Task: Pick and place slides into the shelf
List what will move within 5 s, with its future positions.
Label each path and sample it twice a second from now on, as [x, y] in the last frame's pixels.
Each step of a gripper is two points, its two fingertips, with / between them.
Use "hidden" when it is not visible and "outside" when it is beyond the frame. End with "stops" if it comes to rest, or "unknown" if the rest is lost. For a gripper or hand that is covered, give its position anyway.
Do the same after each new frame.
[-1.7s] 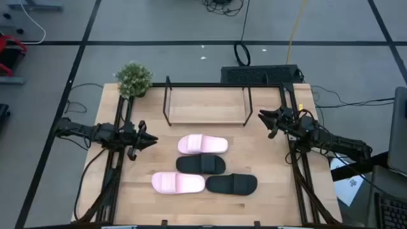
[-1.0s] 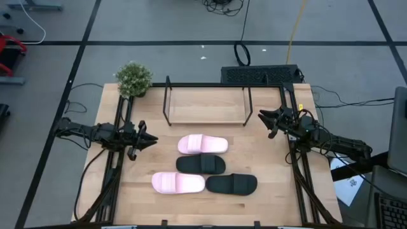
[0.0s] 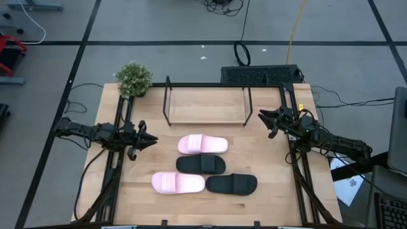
robot's left gripper: [158, 139]/[157, 142] [158, 139]/[157, 142] [157, 139]/[156, 141] [148, 129]/[146, 131] [150, 128]/[148, 130] [155, 134]/[154, 135] stops
robot's right gripper: [257, 116]/[258, 113] [261, 111]/[260, 110] [282, 102]/[279, 100] [290, 105]/[285, 100] [219, 130]/[216, 123] [195, 131]/[194, 126] [205, 143]/[203, 138] [204, 142]/[201, 139] [202, 141]/[199, 137] [200, 143]/[198, 139] [198, 138]/[197, 137]

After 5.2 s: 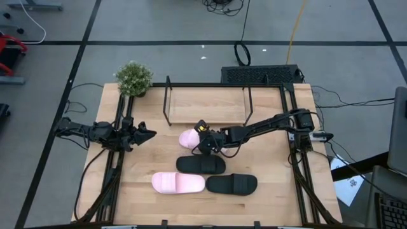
pink slide sandal: [203, 141] [205, 120] [212, 103] [212, 103] [212, 102] [212, 102] [212, 103] [211, 104] [218, 106] [226, 104] [232, 107]
robot's right gripper: [198, 135]/[198, 134] [200, 125]/[200, 125] [217, 97]/[217, 97] [213, 94]/[213, 94] [209, 94]/[209, 94] [219, 93]/[220, 93] [209, 93]/[209, 93] [213, 95]/[213, 94] [229, 99]/[229, 98] [234, 95]/[234, 95] [238, 98]/[238, 98]

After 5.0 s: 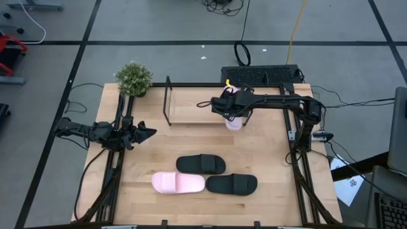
robot's right gripper: [238, 98]/[238, 98] [239, 95]/[239, 95] [239, 94]/[240, 94] [242, 98]/[242, 98] [242, 98]/[242, 98] [241, 98]/[241, 98] [239, 99]/[240, 97] [237, 102]/[240, 97] [238, 105]/[241, 98] [234, 112]/[237, 105] [206, 144]/[205, 135]

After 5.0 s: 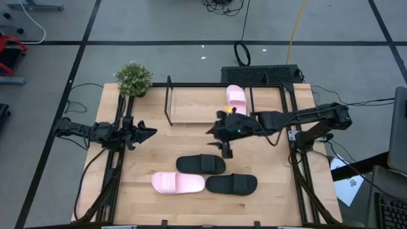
robot's left gripper: [157, 131]/[156, 132] [153, 136]/[151, 137] [157, 151]/[156, 152] [152, 154]/[151, 155] [153, 172]/[154, 174] [148, 172]/[149, 174] [140, 173]/[140, 175] [141, 173]/[141, 174] stops
robot's right gripper: [206, 144]/[205, 135] [195, 152]/[193, 142] [194, 154]/[192, 144] [186, 162]/[184, 153] [184, 163]/[181, 154] [173, 172]/[171, 163] [173, 180]/[171, 171] [177, 179]/[175, 170] [177, 177]/[175, 169] [175, 179]/[173, 171] [174, 178]/[172, 171]

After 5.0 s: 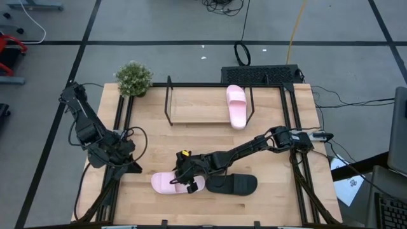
pink slide sandal: [177, 183] [177, 183] [176, 182] [174, 178] [170, 162] [172, 149] [178, 134] [189, 114] [203, 109] [210, 106] [213, 103]
robot's left gripper: [142, 171]/[142, 173] [142, 171]/[142, 173] [142, 170]/[142, 172] [142, 170]/[142, 172] [145, 167]/[145, 169] [149, 164]/[149, 166] stops
robot's right gripper: [174, 178]/[172, 171] [175, 180]/[173, 173] [170, 177]/[169, 175] [166, 168]/[166, 168] [165, 149]/[165, 149] [171, 139]/[171, 139] [180, 124]/[180, 124] [196, 101]/[196, 101] [212, 100]/[212, 100] [219, 94]/[219, 94] [222, 90]/[222, 90]

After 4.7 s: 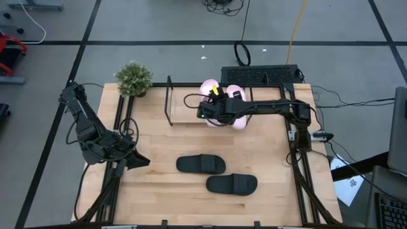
pink slide sandal: [212, 103] [213, 102] [215, 101] [217, 104] stops
robot's right gripper: [220, 92]/[220, 92] [224, 88]/[224, 88] [224, 90]/[224, 90] [225, 90]/[225, 90] [228, 97]/[228, 97] [226, 94]/[226, 94] [227, 94]/[227, 94] [229, 97]/[229, 97] [226, 98]/[228, 97] [224, 99]/[225, 98] [220, 101]/[225, 99]

